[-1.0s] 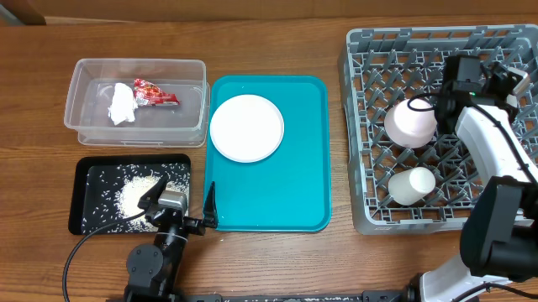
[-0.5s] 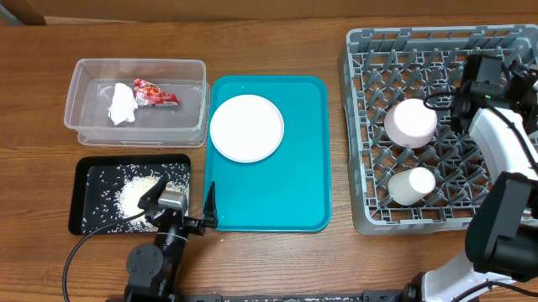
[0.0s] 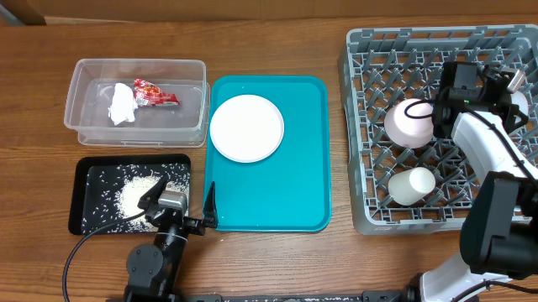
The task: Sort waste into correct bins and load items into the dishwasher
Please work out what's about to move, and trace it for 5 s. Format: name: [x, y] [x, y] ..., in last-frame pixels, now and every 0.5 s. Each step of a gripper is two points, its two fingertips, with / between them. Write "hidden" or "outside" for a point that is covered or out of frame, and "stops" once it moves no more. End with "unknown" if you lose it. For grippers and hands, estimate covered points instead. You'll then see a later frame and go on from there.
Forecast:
pale pink plate: [247, 128] [247, 128] [247, 128] [247, 128] [247, 128] [250, 126] [266, 112] [335, 67] [415, 50] [406, 62] [399, 67]
white bowl: [509, 107] hidden hidden hidden [442, 125] [442, 125] [442, 125] [442, 125] hidden [442, 125] [442, 125]
robot's right gripper: [526, 125]/[527, 125] [471, 111]/[489, 113] [466, 101]/[483, 103] [474, 103]/[490, 106] [305, 124]/[330, 119] [278, 132]/[295, 131] [289, 140]/[289, 140] [391, 68]/[391, 68] [473, 63]/[473, 63] [417, 69]/[432, 69] [354, 92]/[383, 89]

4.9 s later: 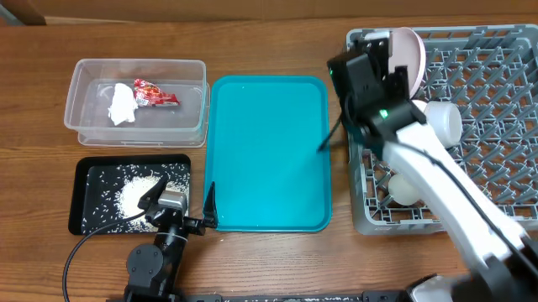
robot's right gripper: [376, 78]/[402, 76] [285, 151]/[328, 133] [361, 126]/[415, 108] [395, 165]/[450, 153] [366, 180]/[410, 168] stops

